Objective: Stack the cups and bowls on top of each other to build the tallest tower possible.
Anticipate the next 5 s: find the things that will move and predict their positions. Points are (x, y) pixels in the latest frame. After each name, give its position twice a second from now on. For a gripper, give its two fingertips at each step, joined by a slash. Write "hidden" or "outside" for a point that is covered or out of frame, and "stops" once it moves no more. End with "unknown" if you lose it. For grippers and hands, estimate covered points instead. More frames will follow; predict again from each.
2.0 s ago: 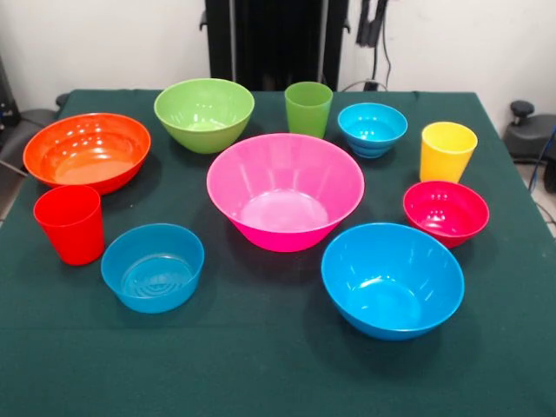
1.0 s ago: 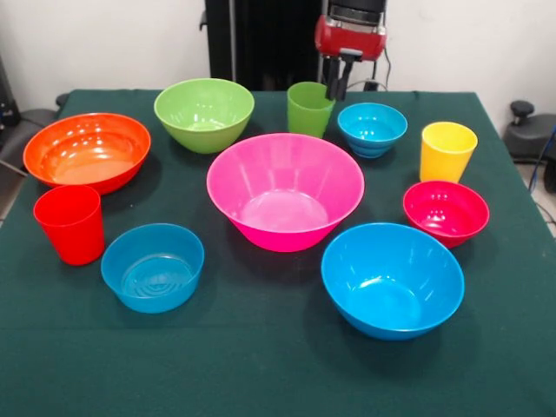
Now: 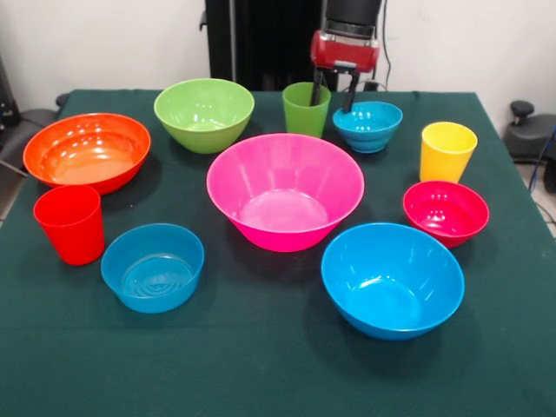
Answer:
green cup: (307, 110) (307, 108) (304, 105) (306, 84) (308, 44) (308, 21) (308, 35) (280, 83) (247, 129) (262, 136) (285, 186)
small blue ridged bowl: (367, 126) (361, 117) (357, 113) stops
gripper: (346, 111)/(322, 108) (330, 109)/(329, 109) (327, 105)/(327, 105) (332, 85)/(332, 85) (332, 42)/(332, 42) (337, 16)/(337, 16) (344, 34)/(344, 34) (311, 85)/(311, 85) (277, 130)/(277, 130) (295, 132)/(295, 132) (309, 123)/(278, 122)

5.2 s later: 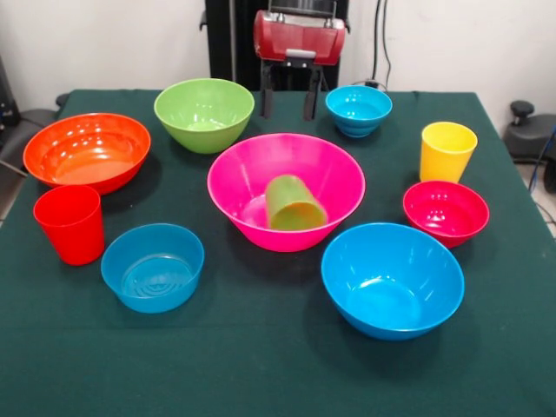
green cup: (295, 206) (280, 206) stops
gripper: (308, 119)/(276, 117) (306, 111)/(274, 108) (308, 109)/(276, 107) (340, 100)/(309, 98) (365, 75)/(333, 72) (398, 66)/(365, 64) (465, 73)/(435, 71) (431, 150)/(403, 148) (385, 175)/(355, 172) (397, 202)/(362, 197) (427, 217)/(388, 212)

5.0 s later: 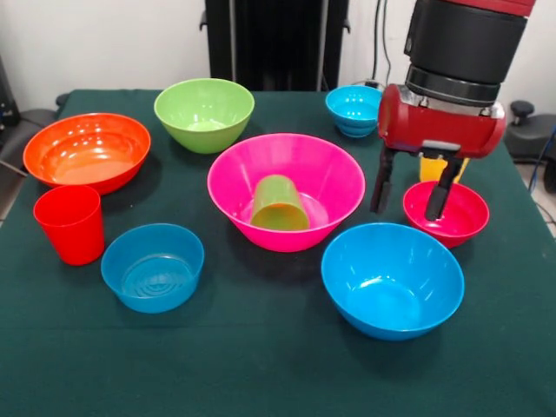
large blue bowl: (393, 281) (393, 281) (394, 280) (400, 278) (417, 275) stops
gripper: (428, 218)/(389, 213) (431, 255)/(392, 252) (430, 270)/(396, 269) (425, 260)/(396, 259) (418, 252)/(389, 252) (419, 246)/(390, 245) (423, 240)/(394, 238) (433, 232)/(403, 231) (456, 236)/(426, 237) (472, 237)/(445, 241) (496, 242)/(471, 247)

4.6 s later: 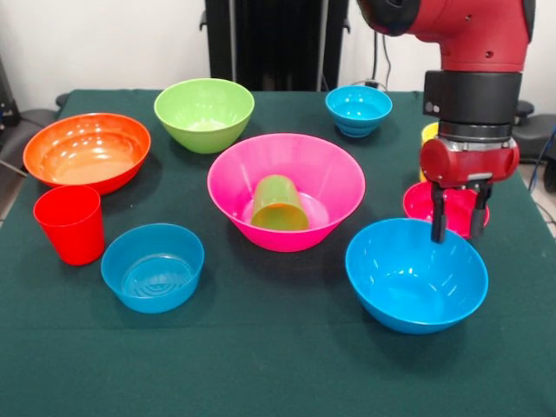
large blue bowl: (416, 275) (416, 275) (418, 275) (418, 275) (419, 274) (424, 272) (426, 271) (426, 271) (438, 263) (445, 250) (445, 245)
small crimson bowl: (446, 214) (446, 214) (446, 214) (446, 214) (446, 213) (446, 211) (446, 210) (446, 210) (448, 202) (454, 192) (457, 189)
gripper: (476, 236)/(449, 240) (501, 245)/(476, 250) (511, 249)/(486, 254) (476, 252)/(444, 252) (438, 258)/(407, 254) (432, 248)/(403, 244) (442, 208)/(411, 203) (454, 207)/(422, 202) (449, 228)/(420, 224) (467, 224)/(440, 220) (485, 218)/(457, 214)

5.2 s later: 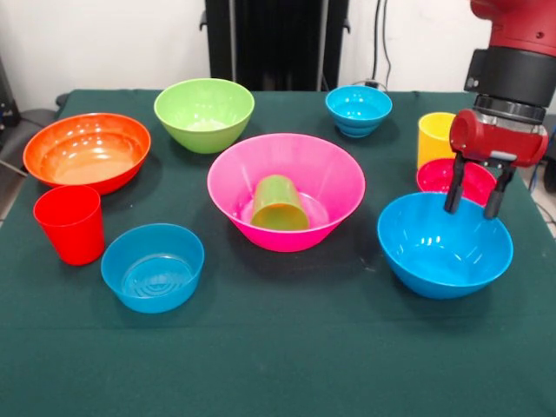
large blue bowl: (445, 245) (445, 245) (445, 245) (445, 245) (445, 245) (445, 245) (446, 245) (446, 246) (446, 246) (459, 256) (442, 252)
gripper: (488, 217)/(459, 213) (475, 221)/(446, 217) (477, 221)/(447, 217) (487, 216)/(457, 212) (510, 217)/(477, 214) (499, 246)/(463, 246) (514, 242)/(481, 244) (528, 238)/(495, 240) (528, 241)/(498, 243) (508, 274)/(480, 276) (494, 275)/(494, 275)

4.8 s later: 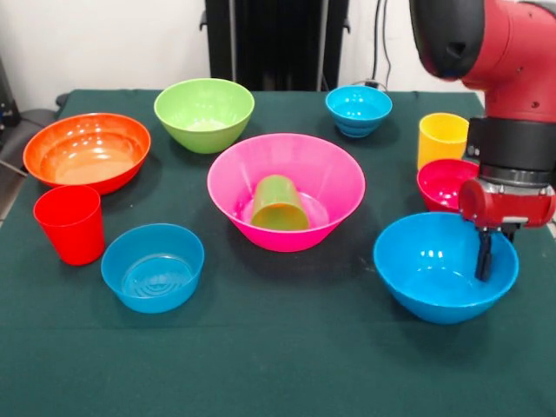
large blue bowl: (446, 268) (436, 229) (422, 149) (401, 65) (323, 45) (281, 52) (310, 34) (319, 15) (318, 15) (315, 33) (303, 56)
gripper: (494, 280)/(493, 280) (499, 256)/(499, 256) (484, 156)/(484, 156) (491, 55)/(491, 55) (390, 36)/(390, 36) (328, 56)/(328, 56) (381, 27)/(381, 27) (382, 2)/(382, 2) outside (387, 23)/(387, 23) (370, 54)/(370, 54)

